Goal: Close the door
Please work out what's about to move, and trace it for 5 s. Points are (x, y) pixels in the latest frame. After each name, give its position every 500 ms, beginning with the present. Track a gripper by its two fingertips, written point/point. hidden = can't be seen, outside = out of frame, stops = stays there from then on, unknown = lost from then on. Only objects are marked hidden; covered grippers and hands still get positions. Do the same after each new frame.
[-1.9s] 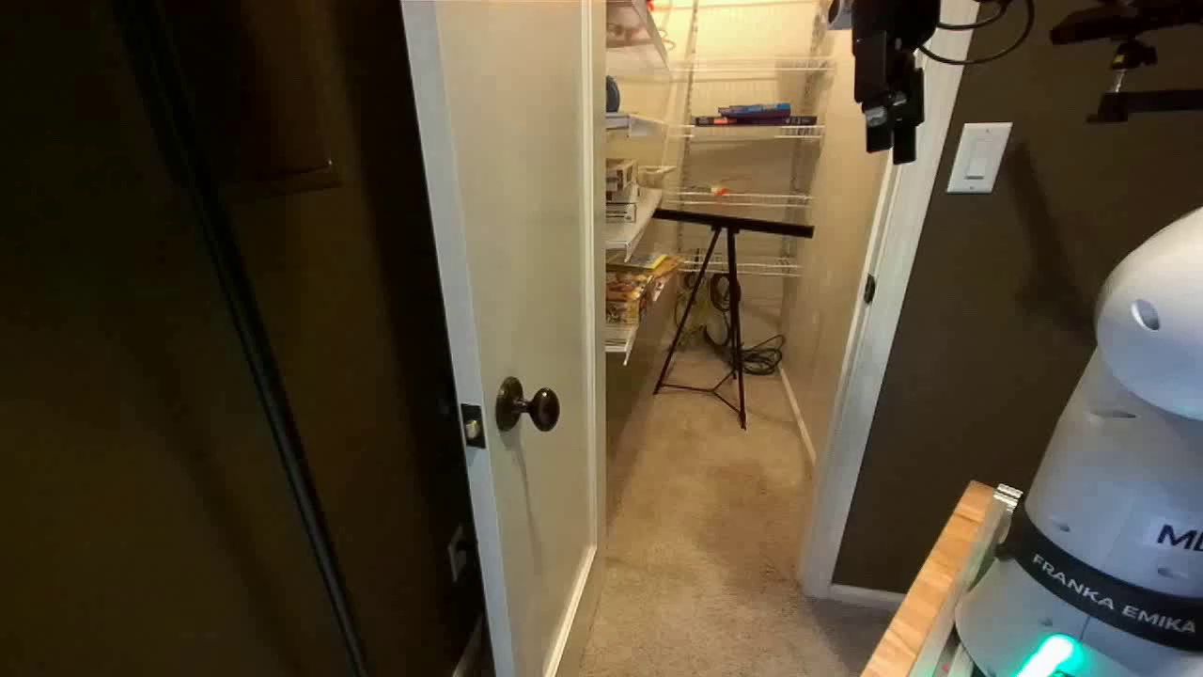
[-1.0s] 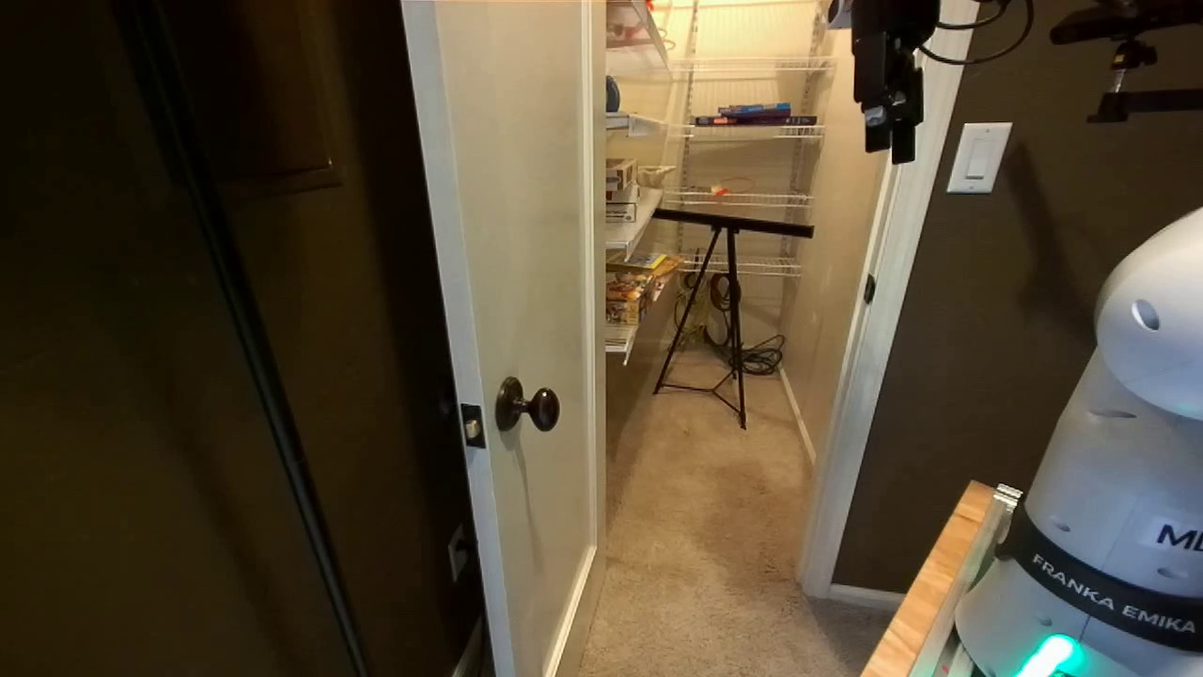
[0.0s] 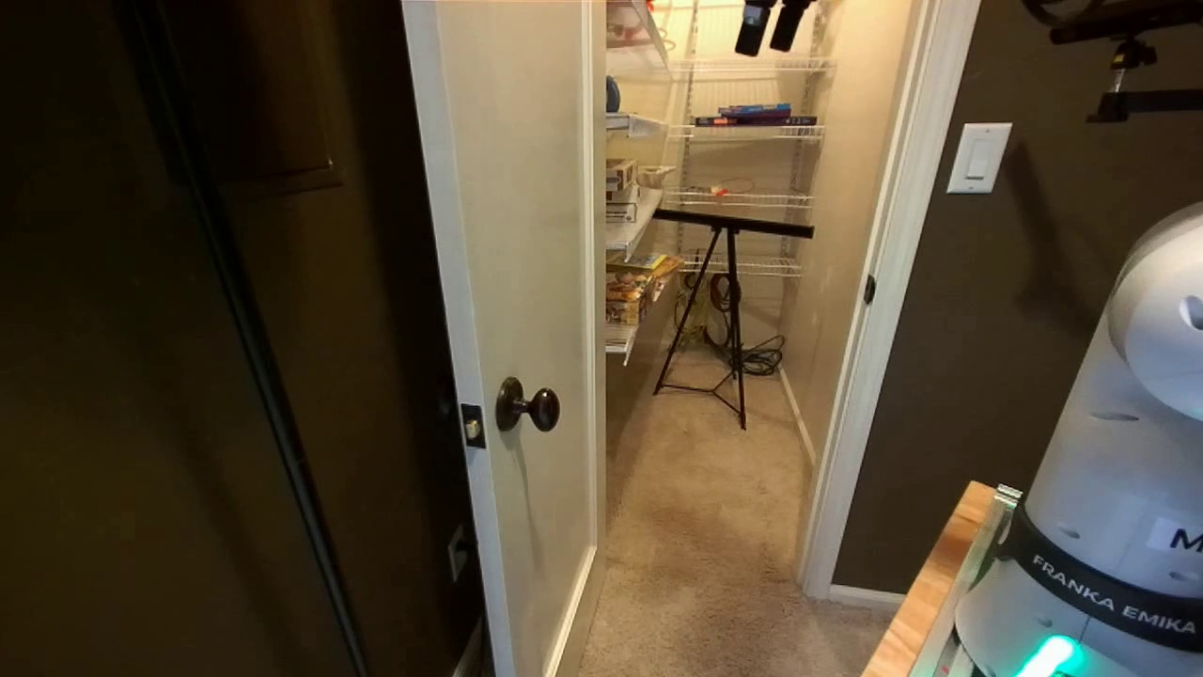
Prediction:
gripper: (780, 48)/(748, 53) (706, 8)/(679, 37) outside/(613, 58) outside/(611, 57) outside/(606, 58) outside/(548, 51) outside outside outside outside/(341, 6) outside/(360, 18)

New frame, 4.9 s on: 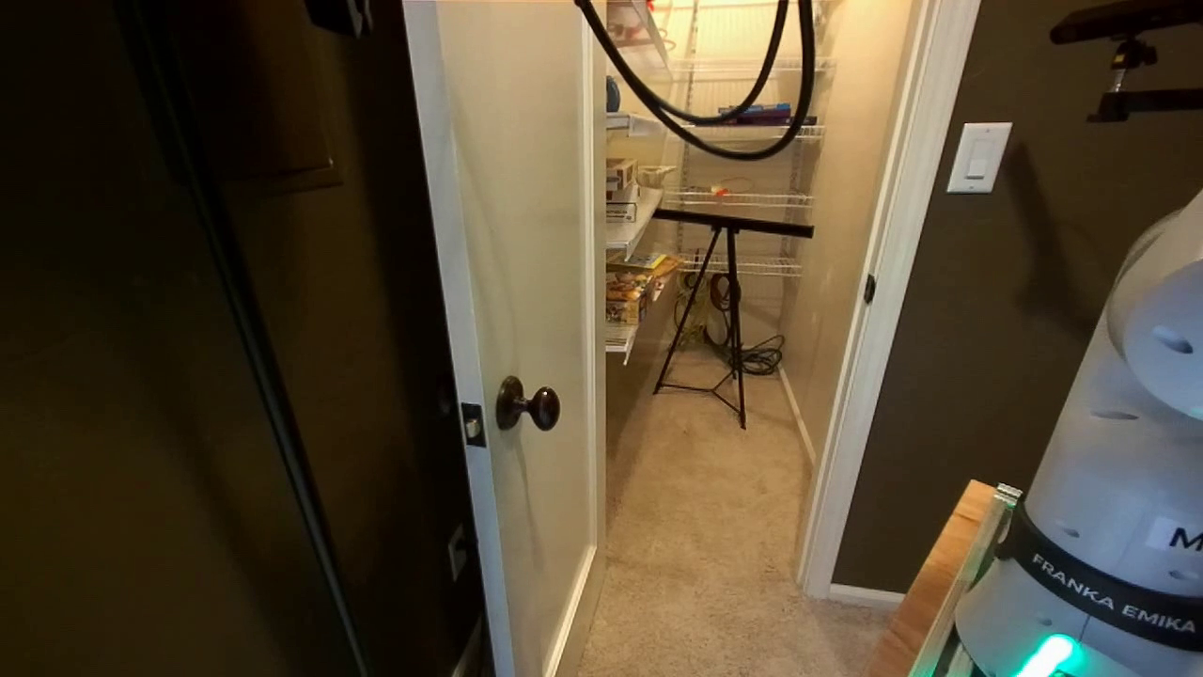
white door with dark knob: (521, 307) (519, 307) (515, 307) (524, 307) (532, 308) (558, 311) (607, 312) (689, 312) (729, 310) (741, 306) (746, 303)
gripper: outside/(356, 16) outside/(358, 28) outside/(362, 37) outside/(368, 43) outside/(397, 45) outside/(462, 46) outside/(575, 48) (703, 22)/(680, 104) (707, 29)/(683, 109) (717, 33)/(694, 111) (739, 54)/(725, 125)

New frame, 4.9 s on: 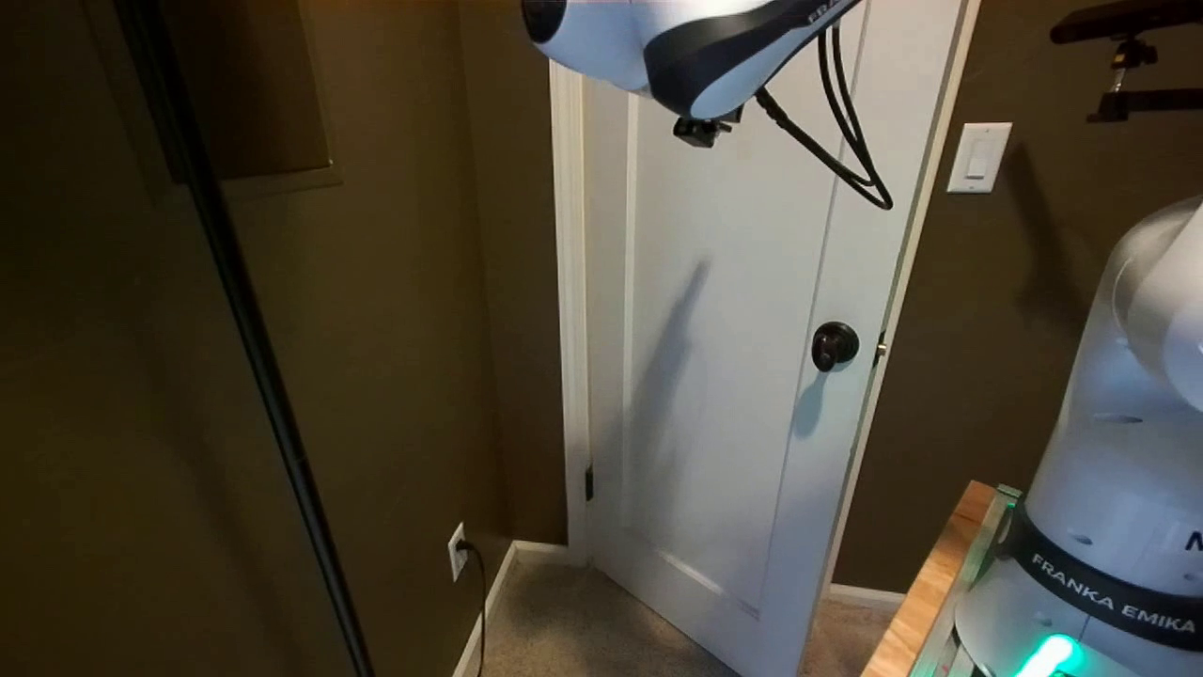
gripper: (739, 51)/(723, 123) (753, 81)/(747, 147) (801, 118)/(799, 180) (821, 129)/(824, 187) (823, 128)/(828, 183) (829, 130)/(831, 183) (819, 145)/(832, 196) (837, 202)/(857, 235) (847, 244)/(855, 253) (848, 249)/(848, 250) (850, 242)/(851, 242)

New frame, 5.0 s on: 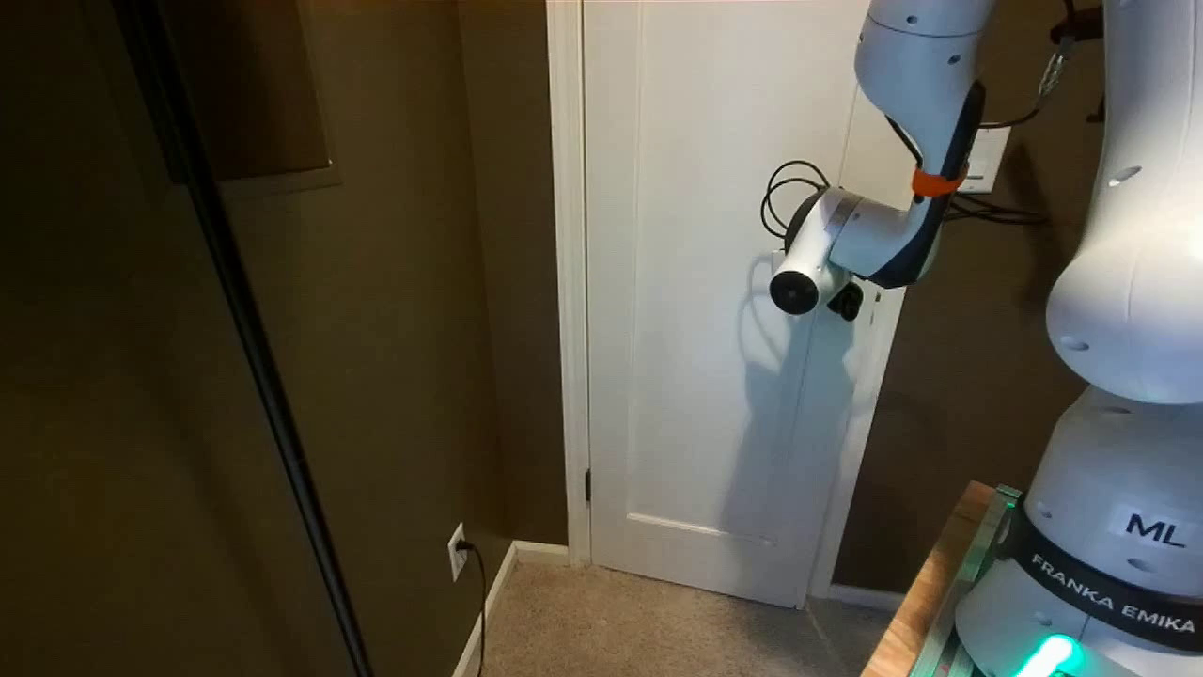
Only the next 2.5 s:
gripper: (850, 242)/(851, 242) (847, 239)/(848, 239) (844, 237)/(845, 237) (827, 240)/(827, 240) (816, 248)/(825, 258) (845, 311)/(872, 340)

